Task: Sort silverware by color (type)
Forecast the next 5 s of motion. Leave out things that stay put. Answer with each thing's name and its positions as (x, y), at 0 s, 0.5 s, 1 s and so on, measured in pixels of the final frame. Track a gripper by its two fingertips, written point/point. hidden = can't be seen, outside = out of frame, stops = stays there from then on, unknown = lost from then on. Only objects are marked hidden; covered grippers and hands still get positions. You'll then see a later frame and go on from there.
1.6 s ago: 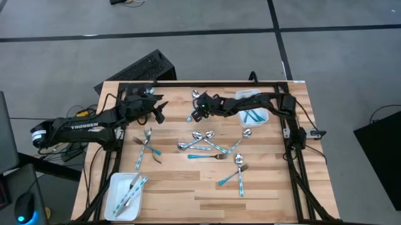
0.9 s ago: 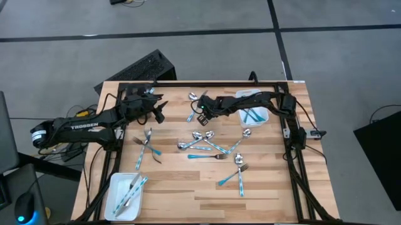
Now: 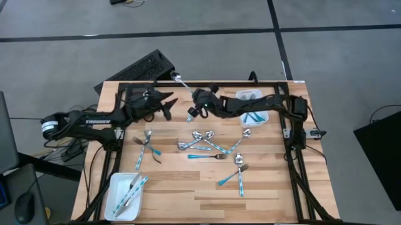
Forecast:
spoon with blue patterned handle: (186, 86) (183, 87) (181, 87) (180, 87) (150, 97) (144, 100) stops
robot's left gripper: (174, 93)/(178, 98) (169, 83)/(174, 88) (167, 76)/(171, 80) (167, 78)/(167, 78) (157, 72)/(157, 72) (144, 75)/(144, 75) (147, 87)/(147, 87) (146, 85)/(150, 90) (154, 83)/(159, 89) (152, 84)/(156, 90) (152, 87)/(155, 91)
robot's right gripper: (194, 94)/(195, 93) (192, 92)/(194, 90) (191, 94)/(192, 93) (187, 99)/(190, 95) (187, 98)/(191, 92) (185, 101)/(189, 94) (188, 105)/(192, 98) (192, 106)/(196, 100) stops

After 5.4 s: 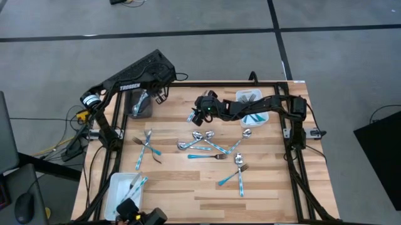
spoon with blue patterned handle: (141, 101) (137, 100) (134, 99) stops
robot's left gripper: (149, 86)/(152, 89) (143, 81)/(144, 82) (140, 85)/(142, 88) (168, 96)/(170, 99) (174, 124)/(176, 127) (171, 129)/(174, 133) (189, 110)/(192, 113) (195, 107)/(197, 110) (194, 108)/(196, 110) (194, 107)/(196, 110) (195, 112)/(195, 112)
robot's right gripper: (192, 109)/(196, 103) (192, 109)/(196, 103) (192, 111)/(196, 105) (198, 118)/(202, 112) (215, 124)/(219, 118) (217, 128)/(221, 123) (215, 133)/(218, 127) (216, 133)/(219, 128) (216, 133)/(220, 128) (214, 130)/(218, 125) (213, 129)/(217, 124)

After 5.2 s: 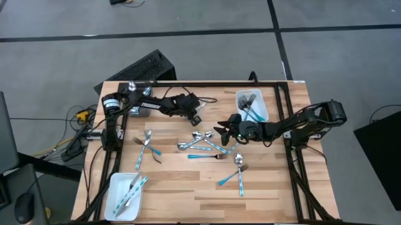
knife with blue patterned handle: (195, 109) (207, 103) (214, 113) (213, 108) (216, 112) (209, 123) (198, 132) (197, 132) (173, 131) (142, 159) (136, 185)
robot's left gripper: (195, 111)/(195, 111) (199, 108)/(200, 108) (206, 117)/(207, 118) (204, 114)/(205, 115) (206, 118)/(206, 119) (205, 125)/(206, 128) (204, 130)/(205, 135) (204, 132)/(204, 134) (177, 130)/(177, 131) (143, 167)/(143, 167) (133, 184)/(135, 186)
robot's right gripper: (214, 128)/(217, 123) (213, 118)/(217, 114) (213, 117)/(214, 112) (212, 122)/(213, 120) (213, 115)/(217, 109) (211, 117)/(211, 117) (199, 130)/(199, 130) (200, 132)/(200, 132) (201, 132)/(202, 126) stops

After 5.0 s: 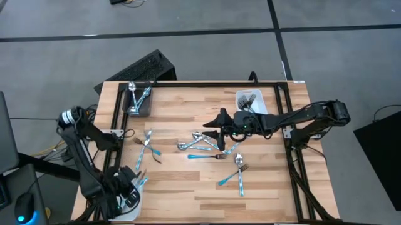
knife with blue patterned handle: (136, 185) (132, 197) stops
spoon with blue patterned handle: (199, 140) (199, 140) (199, 140) (199, 140) (199, 140) (199, 140) (199, 140) (199, 140) (199, 140) (200, 140) (208, 136)
robot's left gripper: (133, 184)/(135, 186) (136, 159)/(140, 165) (150, 139)/(153, 143) (174, 135)/(176, 140) (172, 134)/(174, 138) (162, 140)/(164, 144) (160, 136)/(162, 141) (160, 135)/(162, 140) (157, 136)/(160, 140) (159, 135)/(161, 139) (161, 129)/(164, 133)
robot's right gripper: (202, 133)/(203, 126) (202, 133)/(203, 126) (209, 139)/(211, 133) (218, 145)/(221, 139) (215, 140)/(218, 134) (213, 142)/(216, 136) (208, 142)/(211, 136) (210, 140)/(213, 134) (211, 144)/(214, 138) (212, 147)/(214, 143) (221, 149)/(221, 147)

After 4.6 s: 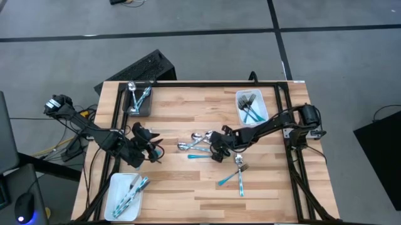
spoon with blue patterned handle: (209, 143) (211, 138) (205, 132) (194, 124) (184, 117) (175, 109) (163, 106) (150, 103) (138, 101) stops
spoon with blue patterned handle: (200, 141) (211, 135) (221, 128) (226, 124) stops
robot's left gripper: (160, 134)/(162, 138) (161, 128)/(164, 132) (167, 128)/(171, 132) (185, 122)/(189, 128) (188, 118)/(190, 122) (181, 110)/(181, 110) (151, 81)/(151, 81) (139, 86)/(139, 86) (138, 84)/(139, 87) (141, 76)/(145, 81) (167, 95)/(170, 100)
robot's right gripper: (214, 145)/(215, 143) (221, 149)/(221, 148) (207, 133)/(208, 131) (203, 127)/(204, 125) (202, 127)/(203, 126) (202, 129)/(205, 125) (200, 131)/(205, 125) (201, 131)/(205, 124) (207, 131)/(212, 125) (222, 136)/(227, 130) (237, 151)/(241, 146)

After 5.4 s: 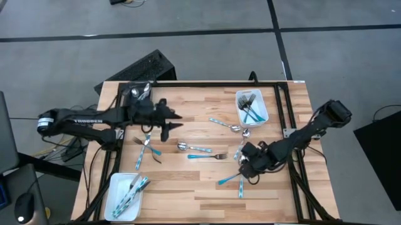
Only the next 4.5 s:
spoon with blue patterned handle: (242, 176) (242, 176) (242, 176) (242, 176) (240, 174) (233, 160) stops
fork with teal handle: (234, 176) (235, 177) (235, 179) (234, 179) (233, 178) (227, 166) (225, 131) (234, 110) (243, 103) (247, 109)
robot's left gripper: (182, 118)/(183, 123) (182, 133)/(183, 139) (179, 148)/(178, 155) (178, 150)/(177, 157) (172, 163)/(170, 170) (173, 158)/(172, 165) (174, 153)/(174, 160) (176, 155)/(177, 161) stops
robot's right gripper: (243, 162)/(247, 157) (247, 163)/(251, 159) (249, 173)/(253, 169) (248, 178)/(252, 174) (245, 180)/(246, 179) (240, 170)/(241, 170) (232, 134)/(232, 134) (246, 116)/(246, 116) (255, 114)/(256, 114) (254, 115)/(259, 114)

